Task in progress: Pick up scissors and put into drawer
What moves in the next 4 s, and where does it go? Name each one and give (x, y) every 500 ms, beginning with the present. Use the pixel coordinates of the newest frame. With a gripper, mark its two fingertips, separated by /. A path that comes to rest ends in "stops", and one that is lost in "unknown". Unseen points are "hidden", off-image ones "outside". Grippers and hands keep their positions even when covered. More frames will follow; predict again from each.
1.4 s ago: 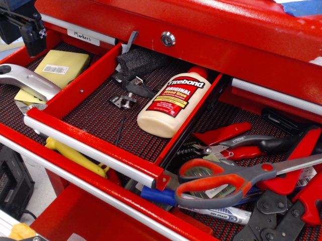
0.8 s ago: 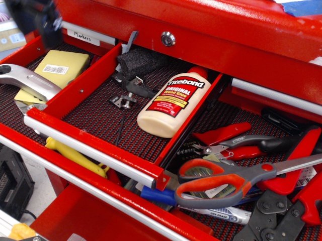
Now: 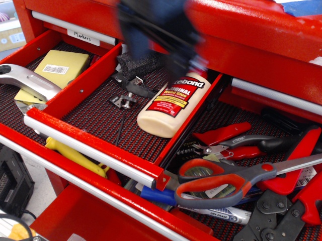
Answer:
gray and orange scissors: (242, 179) (242, 179) (242, 179) (242, 179) (242, 179) (243, 179) (244, 163) (199, 126) (118, 79)
black robot gripper: (137, 59)/(176, 83) (219, 115)/(260, 149) (235, 136)/(269, 171) (234, 149)/(265, 181) (238, 168)/(271, 196) (243, 170)/(263, 189) (247, 151)/(268, 173) (211, 119)/(226, 139) (135, 80)/(145, 96)

